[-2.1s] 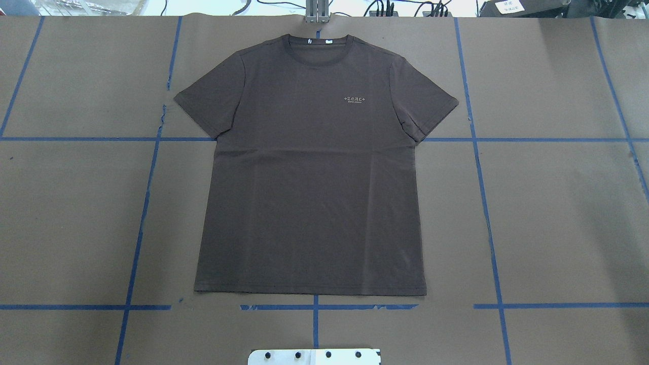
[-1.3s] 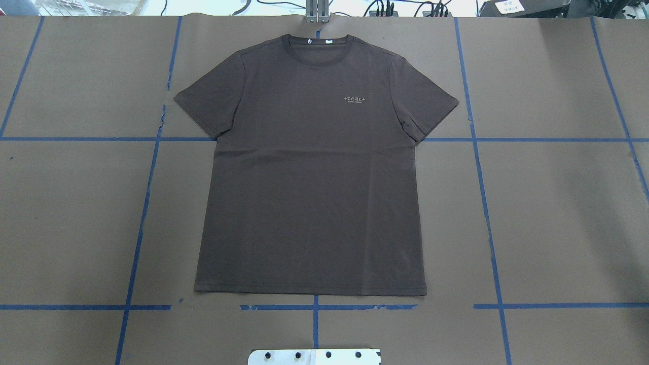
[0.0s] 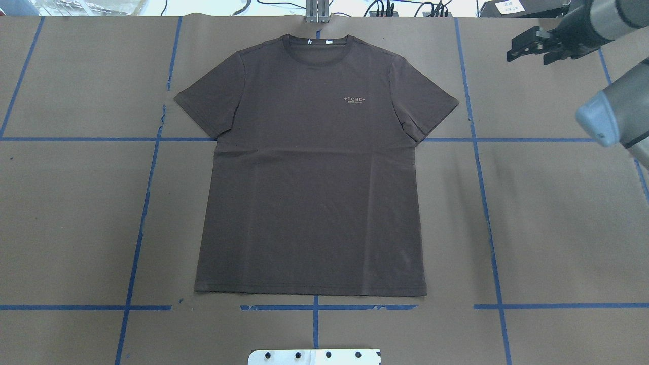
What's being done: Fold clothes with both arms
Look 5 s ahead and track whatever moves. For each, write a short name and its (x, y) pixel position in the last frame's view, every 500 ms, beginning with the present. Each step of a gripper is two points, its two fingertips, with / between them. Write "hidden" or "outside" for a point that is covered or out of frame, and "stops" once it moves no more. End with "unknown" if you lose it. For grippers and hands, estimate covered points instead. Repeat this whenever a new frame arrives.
robot's left gripper: outside outside outside outside outside outside outside outside outside outside outside/(20, 59)
robot's right gripper: (507, 59)/(541, 62) (455, 84)/(482, 86) (445, 99)/(467, 100) (443, 104)/(464, 105) (444, 106)/(462, 106) (448, 105)/(454, 105) (441, 96)/(442, 96) (389, 88)/(389, 88) (367, 95)/(370, 96) (363, 73)/(394, 77) (442, 44)/(480, 45)

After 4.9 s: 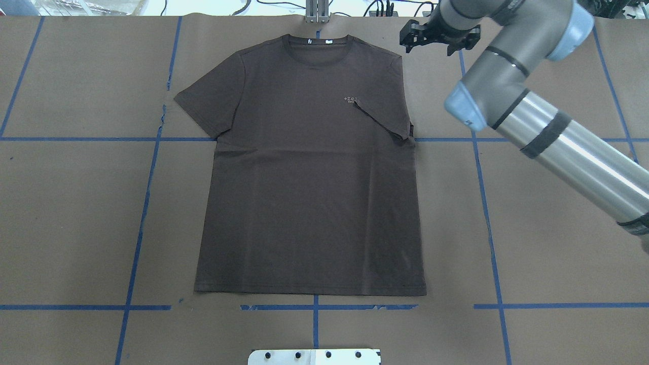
robot's left gripper: outside (63, 55)/(99, 67) (141, 78)/(164, 76) (164, 85)/(183, 83) (170, 91)/(188, 90) (171, 92)/(188, 92) (172, 94)/(190, 95) (175, 97)/(190, 97) (184, 96)/(185, 96) (204, 82)/(204, 82) (243, 82)/(244, 81)
robot's right gripper: (412, 50)/(449, 52) (530, 42)/(566, 38) (612, 55)/(646, 49) (622, 62)/outside stops

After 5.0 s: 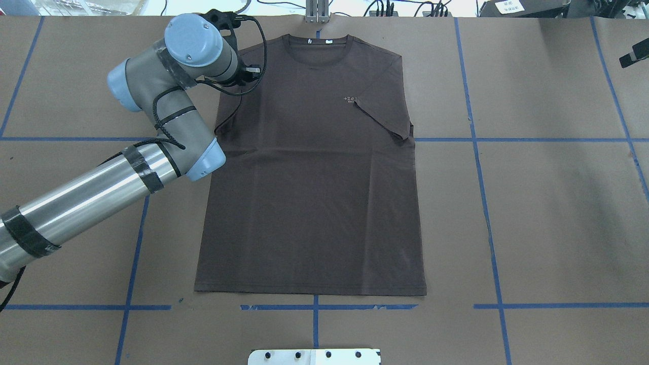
robot's left gripper: (243, 82)/(244, 81) (248, 85)/(258, 85) (230, 96)/(266, 97) (213, 148)/(252, 150) (196, 220)/(234, 217) (193, 275)/(222, 269) (192, 284)/(216, 280) (193, 286)/(215, 282) (195, 286)/(213, 283) (204, 285)/(205, 285) (206, 284)/(207, 284)
robot's right gripper: (623, 63)/outside (620, 62)/outside (562, 80)/(599, 80) (477, 154)/(518, 162) (429, 226)/(469, 237) (433, 240)/(472, 251) stops

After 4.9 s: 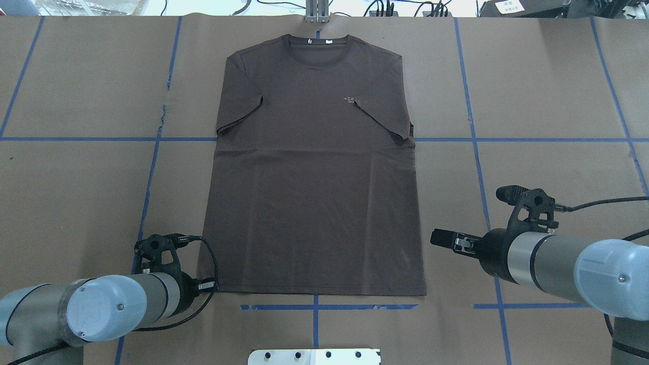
dark brown T-shirt: (313, 170) (313, 170) (313, 170) (313, 170) (313, 170) (313, 170) (313, 170) (314, 171) (314, 210) (318, 221) (316, 187)
robot's left gripper: (205, 284)/(206, 284) (209, 283)/(209, 283) (211, 277)/(211, 277) (211, 272)/(212, 272) (211, 270)/(212, 270) (211, 269)/(212, 269) (211, 268)/(212, 268) (210, 267)/(210, 267) (180, 291)/(180, 291) (176, 279)/(176, 279) (183, 195)/(183, 195)
robot's right gripper: (433, 237)/(470, 248) (429, 242)/(462, 253) (412, 265)/(434, 273) (412, 278)/(433, 284) (413, 286)/(434, 292) (415, 292)/(427, 296) (423, 293)/(423, 293) (421, 286)/(421, 286) (447, 302)/(448, 302) (472, 290)/(473, 290) (452, 215)/(452, 215)

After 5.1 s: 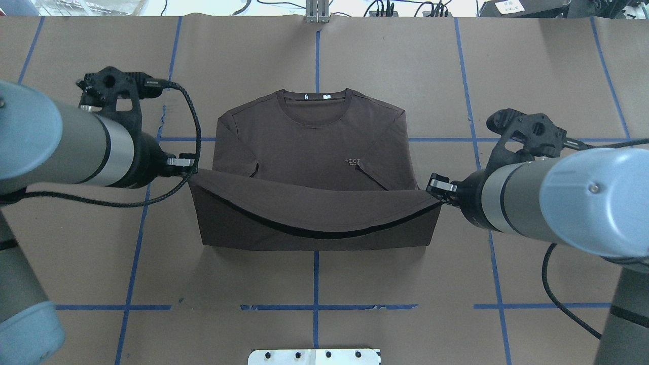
dark brown T-shirt: (315, 175) (315, 169) (315, 166) stops
robot's left gripper: (183, 171)/(183, 171) (200, 123)/(200, 123) (216, 111)/(217, 111) (217, 105)/(217, 105) (214, 107)/(216, 107) (195, 105)/(222, 110) (164, 150)/(200, 155) (183, 200)/(203, 198) (199, 216)/(217, 213) (206, 222)/(218, 220) (211, 220)/(212, 220)
robot's right gripper: (447, 199)/(448, 199) (430, 146)/(431, 146) (411, 113)/(412, 113) (408, 109)/(409, 109) (412, 113)/(412, 113) (399, 108)/(422, 113) (392, 105)/(429, 112) (393, 105)/(430, 112) (394, 105)/(432, 113) stops

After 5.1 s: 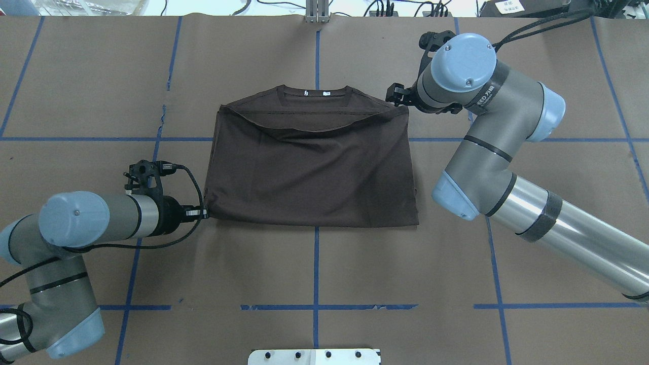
dark brown T-shirt: (312, 161) (291, 151) (274, 134) (264, 118) (262, 117) stops
robot's left gripper: (208, 212)/(208, 212) (172, 145)/(172, 145) (180, 83)/(180, 83) (169, 55)/(171, 55) (137, 44)/(166, 51) (130, 52)/(164, 60) (136, 60)/(169, 67) stops
robot's right gripper: (398, 103)/(435, 110) (398, 103)/(435, 110) (394, 100)/(432, 107) (387, 101)/(426, 109) (356, 106)/(392, 117) (320, 104)/(345, 112) (324, 116)/(346, 122) (330, 121)/(351, 126) (330, 124)/(351, 129) (332, 127)/(350, 131) (342, 129)/(343, 130)

